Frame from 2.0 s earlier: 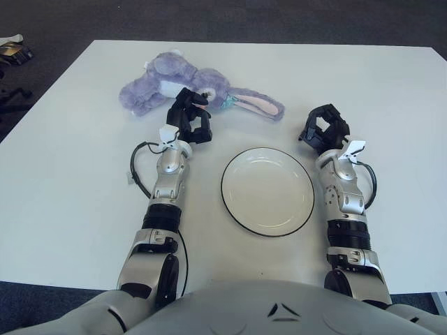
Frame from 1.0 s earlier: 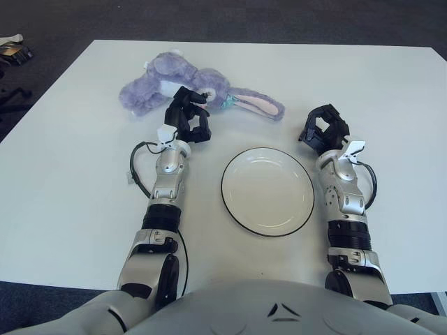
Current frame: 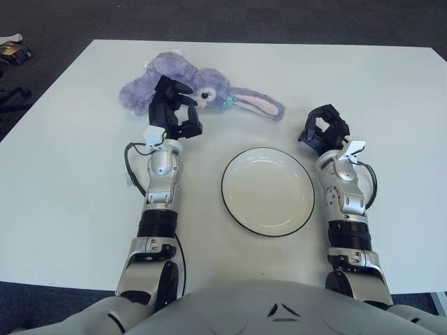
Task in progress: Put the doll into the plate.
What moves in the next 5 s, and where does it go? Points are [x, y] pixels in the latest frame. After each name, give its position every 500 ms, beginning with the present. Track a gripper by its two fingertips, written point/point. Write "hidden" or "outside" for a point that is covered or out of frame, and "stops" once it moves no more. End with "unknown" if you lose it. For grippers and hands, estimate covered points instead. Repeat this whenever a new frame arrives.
left gripper: [191, 105]/[193, 91] [175, 91]/[172, 75] [173, 81]/[166, 60] [178, 83]/[161, 47] [175, 86]/[149, 36] [171, 92]/[143, 36] [166, 101]/[139, 40] [163, 104]/[136, 41] [161, 105]/[133, 43] [159, 106]/[129, 46] [158, 106]/[128, 47]

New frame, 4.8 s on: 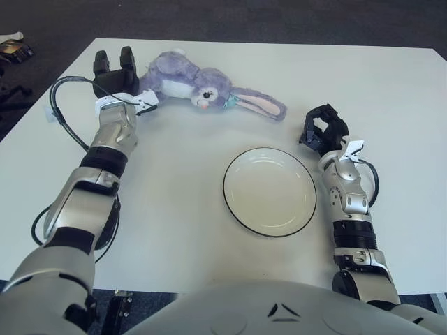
purple plush rabbit: [191, 87] [193, 87] [194, 87] [199, 90] [204, 93] stops
left gripper: [157, 107]/[127, 47] [159, 106]/[130, 48] [162, 105]/[136, 51] [169, 106]/[152, 60] [177, 107]/[168, 68] [179, 106]/[172, 71] [177, 106]/[171, 72] [173, 113]/[164, 70] [170, 120]/[157, 68] [172, 119]/[157, 68] [175, 118]/[158, 72]

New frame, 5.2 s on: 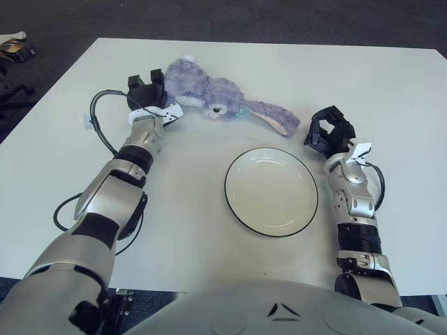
purple plush rabbit: [205, 94] [206, 95] [208, 95] [216, 95] [226, 96] [237, 98] [249, 103] [258, 108] [261, 111] [263, 112] [265, 110]
left gripper: [176, 117]/[159, 74] [177, 116]/[161, 76] [179, 114]/[164, 79] [186, 108]/[173, 80] [195, 106]/[183, 81] [203, 107]/[193, 83] [212, 112]/[204, 86] [217, 117]/[211, 89] [219, 119]/[214, 91] [220, 120]/[215, 92] [221, 114]/[217, 89]
right gripper: [305, 144]/[309, 132] [305, 144]/[309, 132] [303, 142]/[307, 131] [292, 134]/[298, 127] [285, 130]/[294, 124] [280, 129]/[290, 119] [275, 125]/[286, 111] [273, 123]/[284, 101] [274, 126]/[284, 94] [278, 131]/[282, 93] [292, 135]/[291, 82]

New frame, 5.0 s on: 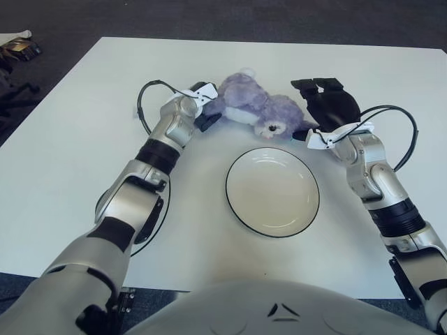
purple plush rabbit: [265, 110] [267, 106] [271, 99] [277, 96] [284, 96] [291, 98] [294, 99] stops
left gripper: [221, 114]/[217, 89] [224, 106]/[219, 83] [226, 101]/[221, 80] [231, 97]/[226, 79] [235, 93]/[230, 77] [237, 87]/[236, 78] [238, 83]/[241, 78] [239, 79]/[243, 78] stops
right gripper: [292, 135]/[291, 82] [297, 128]/[297, 68] [304, 116]/[312, 53] [310, 113]/[320, 47] [312, 118]/[316, 52] [310, 126]/[311, 61] [304, 139]/[304, 73] [301, 148]/[300, 84] [300, 151]/[298, 88] [301, 148]/[306, 85] [306, 140]/[317, 79]

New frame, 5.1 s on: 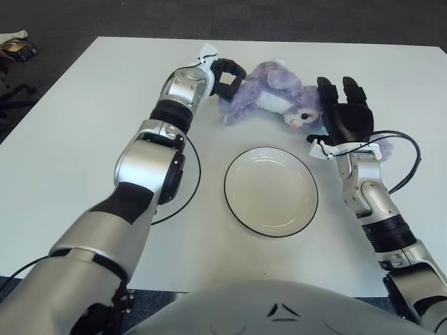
right gripper: [307, 138]/[320, 77] [308, 135]/[321, 74] [308, 133]/[320, 73] [305, 134]/[315, 78] [302, 133]/[313, 82] [299, 129]/[311, 81] [296, 126]/[310, 81] [295, 124]/[310, 81] [297, 124]/[314, 82] stops

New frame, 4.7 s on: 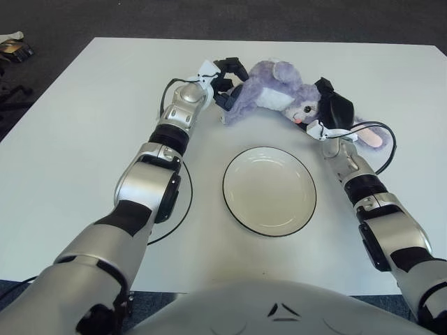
purple plush rabbit: [294, 99] [292, 99] [291, 100] [290, 100] [292, 98] [294, 96] [297, 93] [298, 91] [300, 91] [299, 94] [298, 96]
left gripper: [242, 85]/[248, 79] [237, 85]/[239, 75] [232, 84]/[230, 70] [223, 86]/[219, 68] [215, 99]/[213, 67] [210, 109]/[211, 66] [212, 113]/[215, 65] [217, 116]/[220, 61] [224, 118]/[226, 60] [232, 116]/[233, 56] [239, 117]/[234, 49]
right gripper: [297, 124]/[314, 84] [295, 123]/[313, 84] [294, 123]/[313, 84] [295, 123]/[314, 84] [298, 122]/[319, 87] [302, 120]/[324, 89] [306, 117]/[327, 88] [308, 118]/[330, 90] [312, 120]/[333, 91] [312, 123]/[331, 93] [311, 125]/[329, 95]

